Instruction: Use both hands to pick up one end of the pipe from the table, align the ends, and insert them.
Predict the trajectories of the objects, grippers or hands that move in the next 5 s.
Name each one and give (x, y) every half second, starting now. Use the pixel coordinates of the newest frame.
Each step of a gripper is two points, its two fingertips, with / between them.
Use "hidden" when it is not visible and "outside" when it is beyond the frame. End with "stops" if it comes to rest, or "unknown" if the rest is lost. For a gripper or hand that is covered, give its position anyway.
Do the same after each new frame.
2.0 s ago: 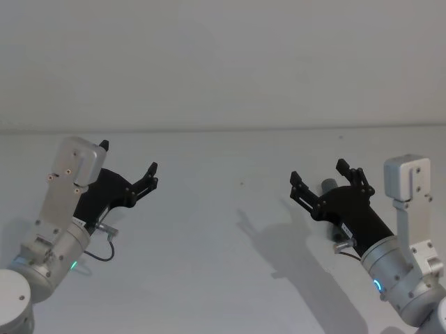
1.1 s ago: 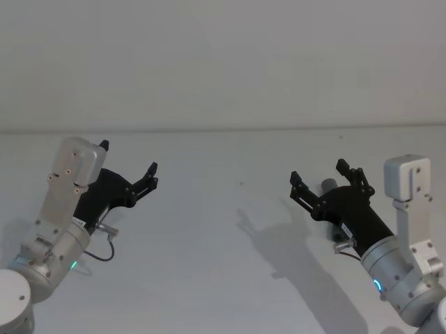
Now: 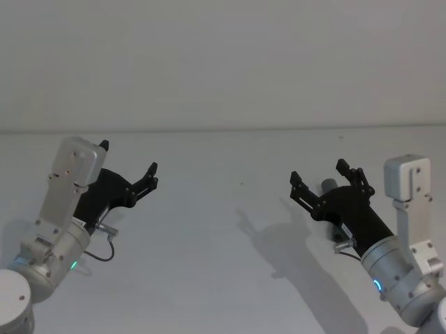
robot's left gripper: (108, 143)/(154, 165) (108, 143)/(154, 165) (109, 144)/(153, 167) (78, 144)/(122, 167) (48, 148)/(94, 168) (36, 171)/(81, 186) (25, 187)/(69, 202) (31, 185)/(73, 199) (52, 193)/(91, 208) (57, 197)/(96, 211) (48, 188)/(88, 202)

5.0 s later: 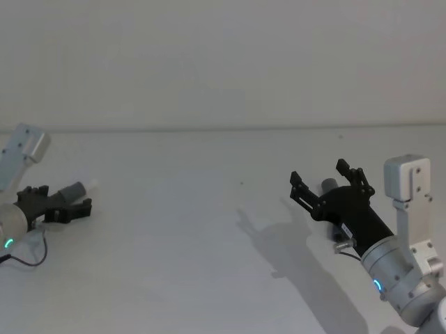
robot's left gripper: (48, 188)/(88, 202) (48, 182)/(88, 194) (50, 189)/(89, 201) (44, 187)/(82, 202) (44, 188)/(82, 204) (48, 191)/(82, 205) (57, 195)/(74, 202) stops

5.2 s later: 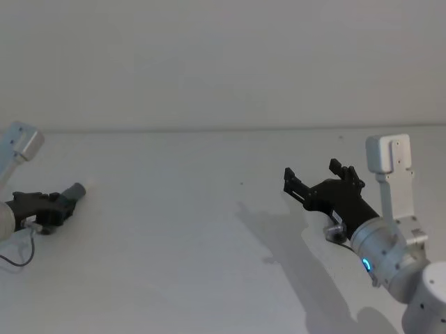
robot's right gripper: (287, 171)/(331, 161) (287, 168)/(330, 162) (295, 168)/(337, 162) (314, 178)/(354, 175) (322, 183)/(363, 181) (320, 188)/(362, 183) (315, 196)/(356, 190) (311, 200)/(351, 195) (315, 202)/(355, 197) (315, 204)/(354, 199) (314, 204)/(349, 199)

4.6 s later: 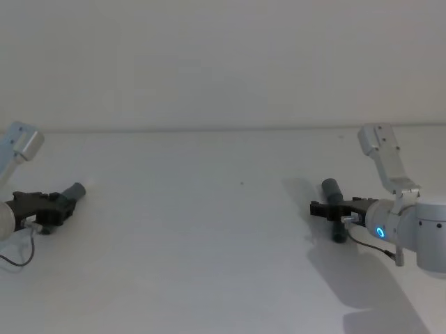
gray corrugated pipe with white connector: (64, 205) (64, 205) (64, 205) (64, 205) (64, 205) (64, 205) (66, 203) (72, 190) (77, 164) (86, 156) (97, 158)
gray corrugated pipe: (337, 210) (337, 210) (335, 211) (335, 211) (335, 211) (335, 211) (337, 210) (346, 202) (348, 181) (346, 173) (345, 169)
robot's left gripper: (59, 196)/(72, 202) (59, 196)/(72, 202) (59, 196)/(72, 202) (59, 196)/(72, 202) (59, 196)/(72, 202) (59, 196)/(72, 202) (59, 196)/(72, 202) (67, 184)/(79, 189) (75, 155)/(86, 162) (86, 144)/(96, 153) (101, 149)/(108, 161)
robot's right gripper: (314, 204)/(353, 199) (316, 203)/(347, 199) (325, 202)/(337, 200) (326, 202)/(336, 200) (326, 202)/(336, 200) (326, 202)/(336, 200) (326, 202)/(336, 200) (336, 194)/(346, 192) (338, 174)/(348, 171) (329, 164)/(338, 159) (328, 165)/(337, 158)

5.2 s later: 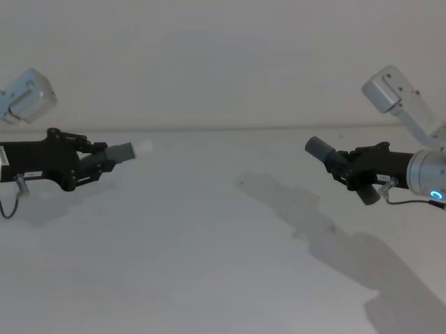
gray corrugated pipe with white connector: (102, 160) (111, 159) (117, 156) (121, 154) stops
gray corrugated pipe: (346, 168) (341, 169) (330, 172) (316, 170) (308, 166) (305, 164) (294, 164) (277, 165) (256, 159) (246, 159) (240, 154)
robot's left gripper: (107, 149)/(113, 162) (118, 147)/(123, 162) (125, 145)/(130, 160) (130, 142)/(134, 158) stops
robot's right gripper: (328, 164)/(337, 157) (324, 166)/(332, 157) (314, 170)/(322, 161) (297, 170)/(304, 160) (289, 165)/(296, 155) (287, 164)/(293, 154) (276, 166)/(281, 155) (259, 169)/(262, 157) (239, 164)/(240, 151) (229, 165)/(229, 152) (223, 159)/(223, 147)

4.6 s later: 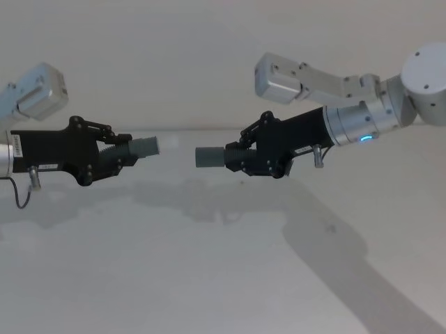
gray corrugated pipe: (244, 159) (239, 153) (234, 149) (229, 147) (226, 145) (228, 144) stops
robot's right gripper: (228, 165)/(227, 152) (222, 158)/(222, 145) (217, 154)/(217, 141) (212, 152)/(211, 140) (210, 151)/(209, 138) (209, 149)/(208, 137) (212, 151)/(212, 139) (213, 150)/(213, 138) (215, 147)/(214, 134) (215, 149)/(214, 137) (214, 153)/(213, 140)

